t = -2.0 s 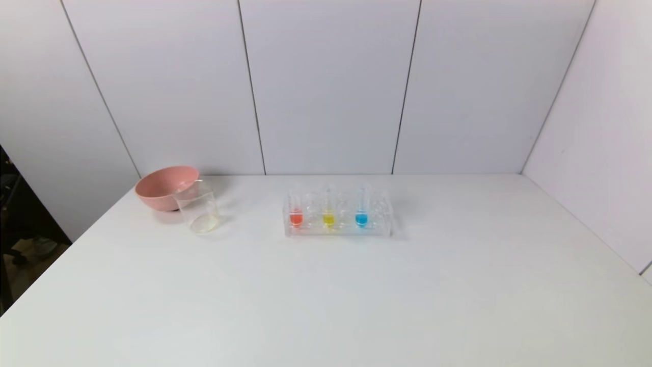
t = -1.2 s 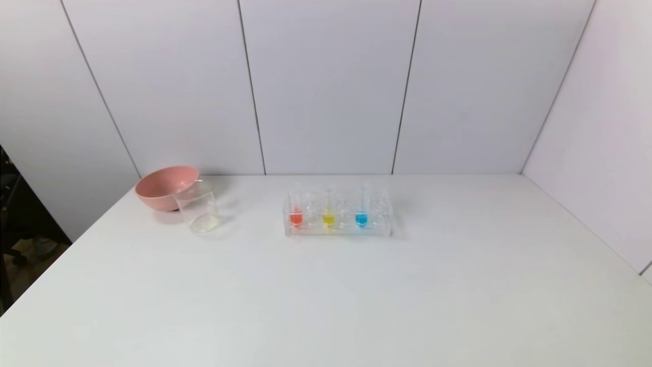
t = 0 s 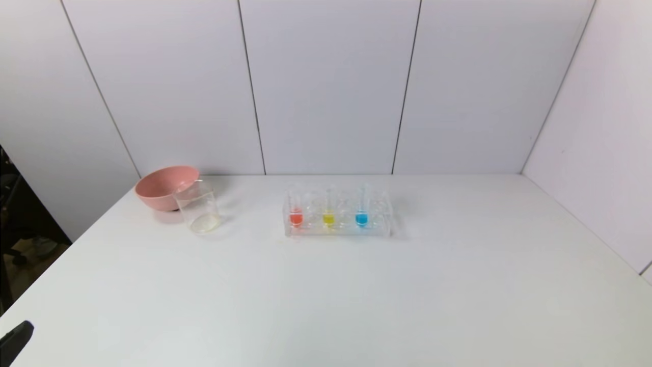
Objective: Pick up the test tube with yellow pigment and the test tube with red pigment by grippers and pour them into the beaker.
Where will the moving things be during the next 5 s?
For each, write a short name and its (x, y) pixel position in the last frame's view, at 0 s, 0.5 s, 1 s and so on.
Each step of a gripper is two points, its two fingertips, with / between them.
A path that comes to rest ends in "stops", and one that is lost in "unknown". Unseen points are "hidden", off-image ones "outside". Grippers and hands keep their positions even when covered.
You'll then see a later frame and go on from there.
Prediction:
robot's left gripper: outside/(30, 312) (102, 220)/(154, 240) (206, 204)/(257, 214) (240, 199)/(290, 203) (261, 199)/(308, 201) (264, 194)/(308, 194) (269, 194)/(310, 195) (286, 192)/(299, 192) (289, 192)/(298, 192) (293, 167)/(304, 168) (283, 156)/(295, 157)

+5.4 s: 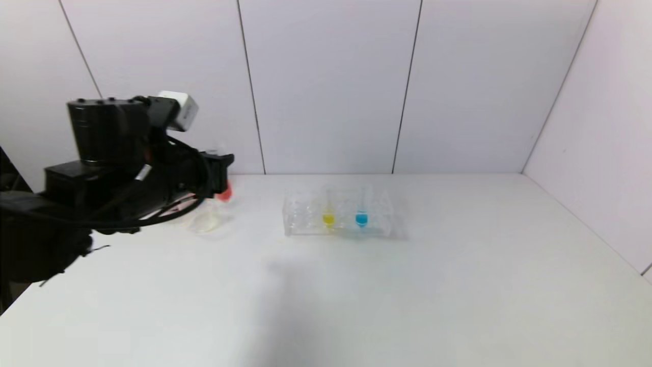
test tube with red pigment: (221, 172) (139, 192) (130, 195) (137, 188) (143, 185) (148, 186) stops
robot's left gripper: (210, 155)/(221, 157) (134, 173)/(144, 176) (135, 178)/(143, 184) (149, 174)/(153, 181) (161, 176)/(165, 183) (167, 176)/(171, 184) (160, 175)/(163, 183) stops

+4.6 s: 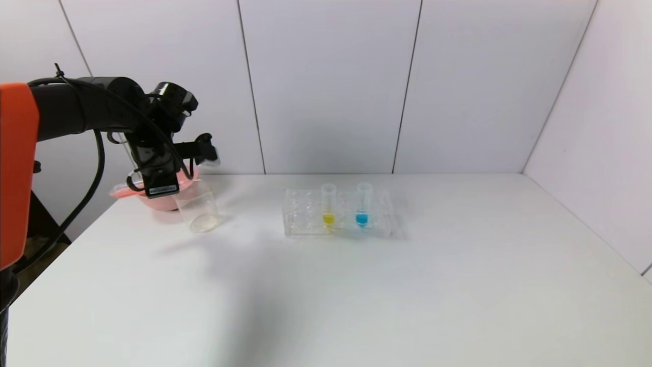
test tube with red pigment: (146, 188) (149, 186) (152, 186) (151, 184) (151, 181) (148, 174) (148, 164) (152, 152) (161, 163) (169, 188) (173, 189)
robot's left gripper: (161, 177)/(163, 186) (163, 176)/(164, 185) (165, 175)/(166, 184) (166, 174)/(167, 184) (157, 171)/(160, 180) (146, 156)/(157, 159) (139, 129)/(151, 129) (149, 131)/(160, 130) (151, 138)/(162, 137) (139, 141)/(175, 138) (131, 140)/(178, 137)

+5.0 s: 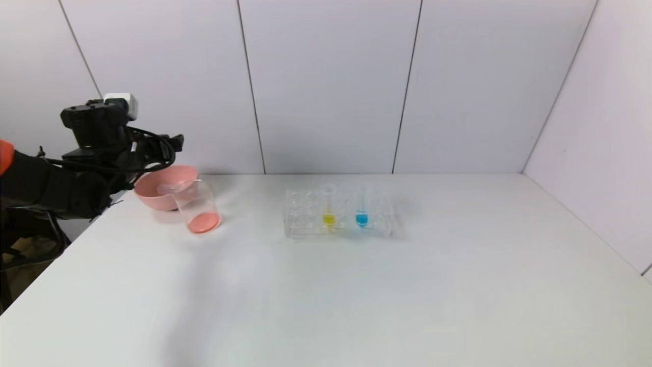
robot's left gripper: (131, 140)/(178, 137) (175, 169)/(216, 174) (242, 190)/(289, 201) (285, 202)/(335, 212) (306, 194)/(353, 199) (308, 185)/(351, 187) (307, 187)/(349, 188) (319, 187)/(338, 187) (324, 181)/(334, 181) (323, 153)/(335, 153) (300, 137)/(312, 138)

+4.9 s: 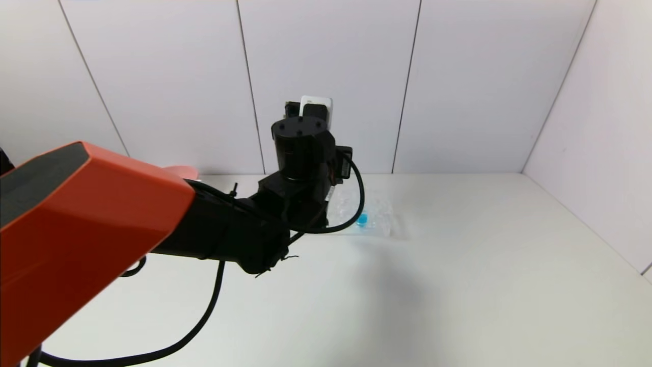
test tube with yellow pigment: hidden (232, 155) (175, 154) (155, 163) (149, 173) (151, 180) (153, 185) stops
robot's left gripper: (315, 138)/(327, 139) (237, 132)/(249, 133) (165, 131)/(172, 132) (165, 141)/(169, 145) (161, 152)/(165, 156) (167, 165)/(171, 170) (171, 170)/(175, 177) (172, 175)/(176, 183) stops

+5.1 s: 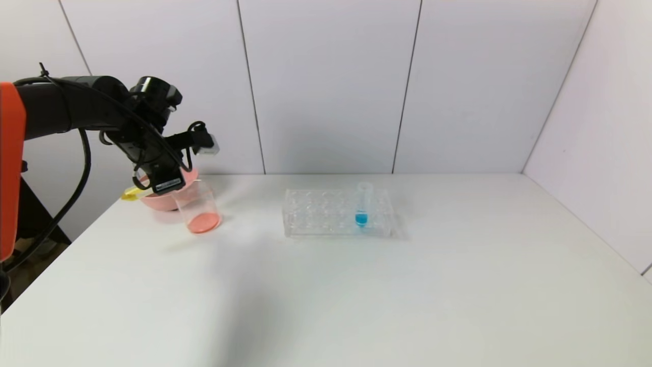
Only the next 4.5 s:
robot's left gripper: (173, 175)/(176, 184) (171, 175)/(174, 184) (170, 174)/(173, 183) (167, 174)/(170, 184) (163, 174)/(166, 184) (160, 174)/(162, 184) (162, 175)/(164, 185) (162, 173)/(164, 183) (172, 173)/(175, 183) (175, 158)/(184, 164)

